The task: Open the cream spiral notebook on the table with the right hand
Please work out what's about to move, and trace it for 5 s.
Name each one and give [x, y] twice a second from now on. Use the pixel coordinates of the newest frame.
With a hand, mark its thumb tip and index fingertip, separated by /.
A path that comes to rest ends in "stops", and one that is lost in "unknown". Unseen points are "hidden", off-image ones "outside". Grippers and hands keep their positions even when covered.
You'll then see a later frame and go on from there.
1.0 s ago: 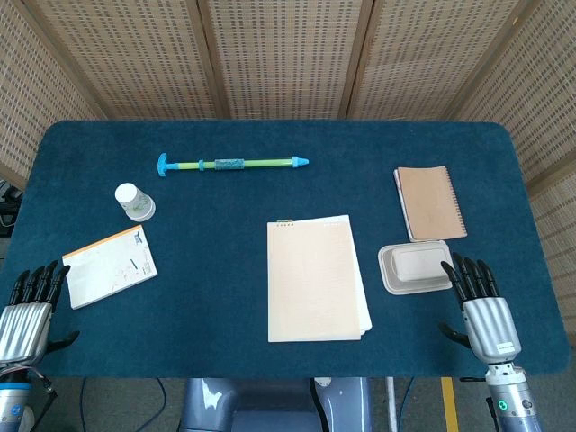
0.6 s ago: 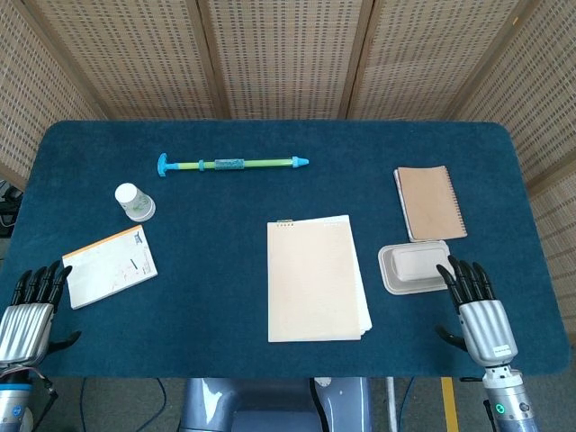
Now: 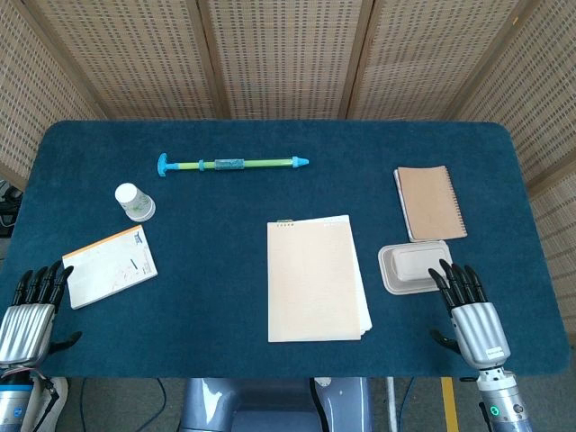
cream spiral notebook: [316, 280] [316, 280] [316, 280] [316, 280] [316, 280] [316, 280] [316, 280] [315, 279] [314, 276] [313, 270] [313, 266]
right robot hand: [431, 332]/[429, 269] [403, 337]/[395, 280] [360, 338]/[347, 294] [349, 345]/[334, 299] [343, 344]/[328, 300] [341, 343]/[327, 298] [338, 342]/[325, 296] [334, 339]/[322, 296] [331, 335]/[320, 295] [330, 327]/[318, 290] [335, 309]/[323, 289]

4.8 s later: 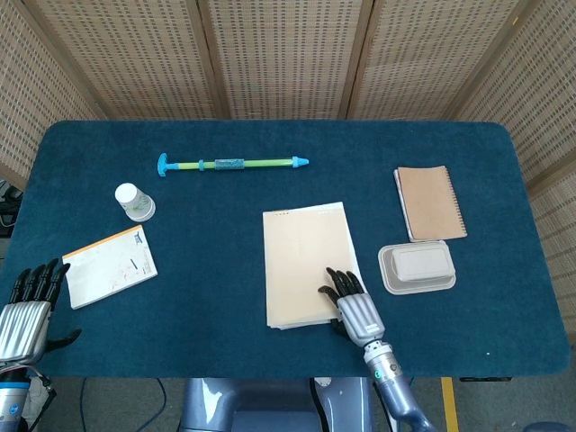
cream spiral notebook: [312, 266] [315, 267] [325, 288] [334, 309] [339, 320] [338, 316] [338, 307] [333, 293] [331, 267] [330, 265] [329, 263]
right robot hand: [331, 320]/[319, 290] [340, 293]/[330, 287] [352, 315]/[341, 309] [364, 337]/[352, 331] [368, 342]/[356, 335] [362, 299]/[352, 293] [354, 237]/[346, 229] [333, 207]/[327, 199] [337, 163]/[333, 152] [332, 183]/[328, 144] [335, 201]/[329, 145]

